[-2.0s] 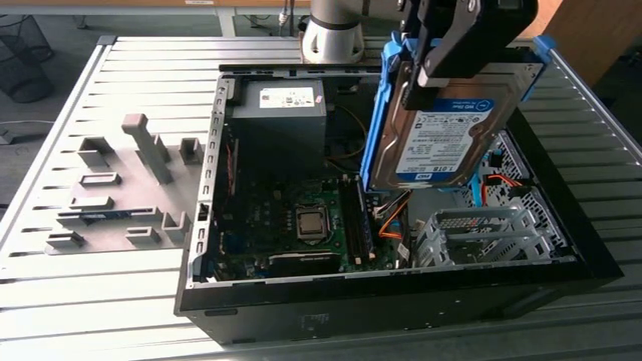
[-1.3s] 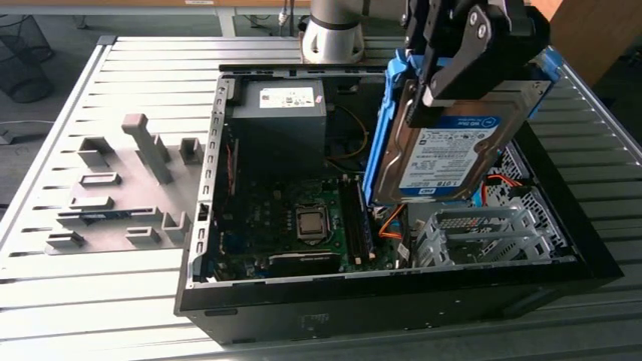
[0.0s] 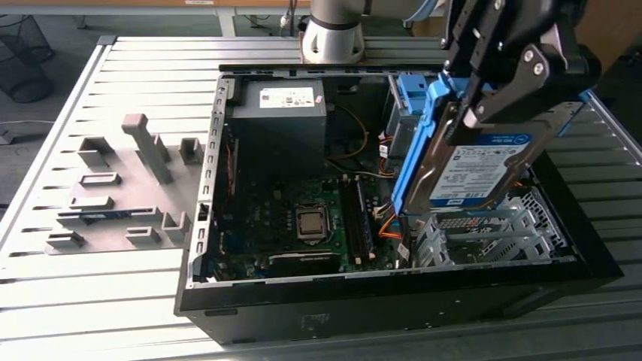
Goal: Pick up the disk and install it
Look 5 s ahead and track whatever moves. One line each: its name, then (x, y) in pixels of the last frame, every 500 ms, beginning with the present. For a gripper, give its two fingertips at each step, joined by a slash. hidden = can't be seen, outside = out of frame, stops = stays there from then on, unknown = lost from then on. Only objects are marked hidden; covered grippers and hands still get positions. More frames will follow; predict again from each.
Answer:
hard disk in blue caddy: (483, 148) (495, 152) (504, 154) (509, 155) (509, 155) (511, 155) (518, 155) (523, 156) (527, 158) (528, 161) (528, 165)
gripper: (445, 115)/(455, 139) (459, 120)/(470, 143) (473, 123)/(485, 146) (475, 123)/(487, 147) (475, 123)/(487, 147) (476, 123)/(488, 147) (486, 124)/(499, 147) (492, 125)/(505, 148) (496, 127)/(509, 151) (498, 131)/(511, 154) (500, 136)/(513, 159)

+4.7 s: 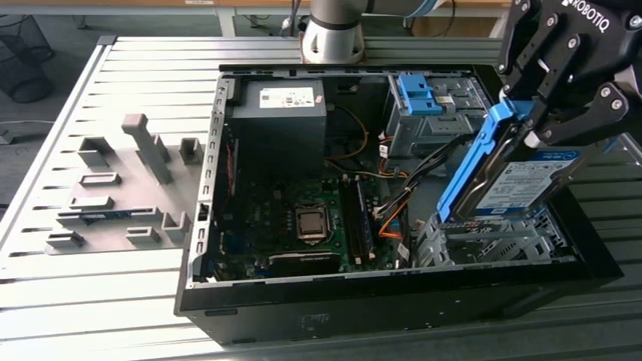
hard disk in blue caddy: (529, 162) (528, 166) (527, 171) (526, 172) (524, 172) (524, 175) (522, 177) (521, 179) (520, 181) (517, 185) (514, 189)
gripper: (499, 133)/(512, 156) (500, 137)/(512, 160) (499, 143)/(512, 166) (498, 144)/(510, 167) (498, 144)/(509, 167) (498, 146)/(510, 170) (498, 148)/(509, 172) (496, 150)/(508, 174) (495, 153)/(506, 176) (492, 157)/(504, 180) (489, 162)/(499, 186)

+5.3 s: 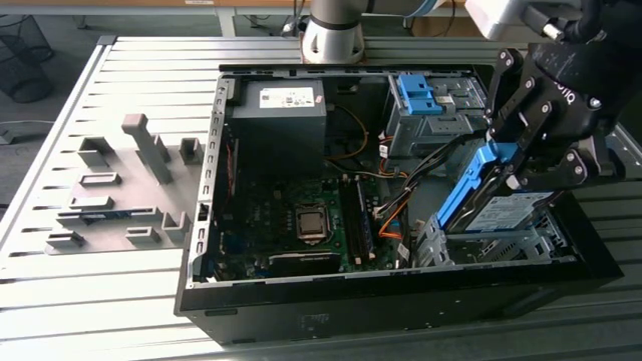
hard disk in blue caddy: (513, 192) (509, 195) (506, 199) (500, 207) (480, 230) (471, 240) stops
gripper: (486, 166)/(497, 190) (483, 172)/(492, 196) (479, 178)/(488, 201) (477, 181)/(487, 204) (477, 181)/(487, 204) (474, 181)/(486, 210) (471, 188)/(481, 214) (471, 202)/(474, 209) (470, 208)/(470, 209) stops

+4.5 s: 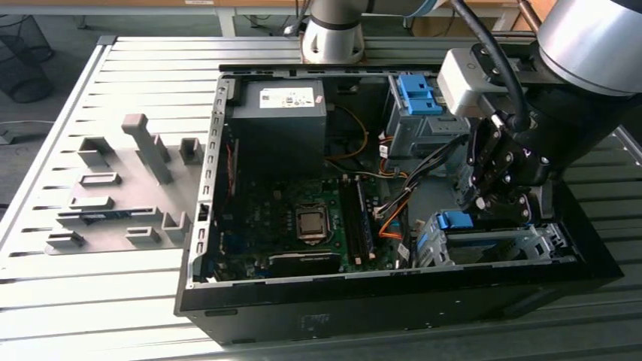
gripper: (470, 208)/(470, 209) (470, 208)/(470, 209) (472, 208)/(473, 209) (487, 208)/(487, 208) (505, 207)/(506, 207) (515, 205)/(515, 206) (513, 199)/(514, 199) (514, 196)/(514, 196) (515, 190)/(515, 190) (519, 190)/(520, 191) (518, 188)/(521, 195)

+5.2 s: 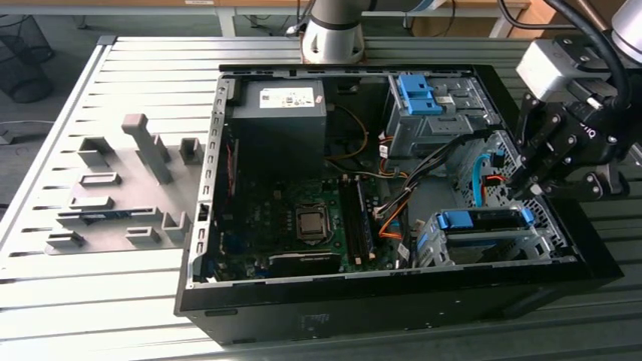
gripper: (516, 186)/(522, 197) (517, 187)/(523, 198) (517, 187)/(524, 198) (517, 187)/(523, 198) (515, 186)/(521, 197) (515, 186)/(521, 197) (516, 189)/(518, 193) (509, 190)/(511, 194) (507, 190)/(509, 195) (507, 196)/(510, 200) (506, 198)/(509, 203)

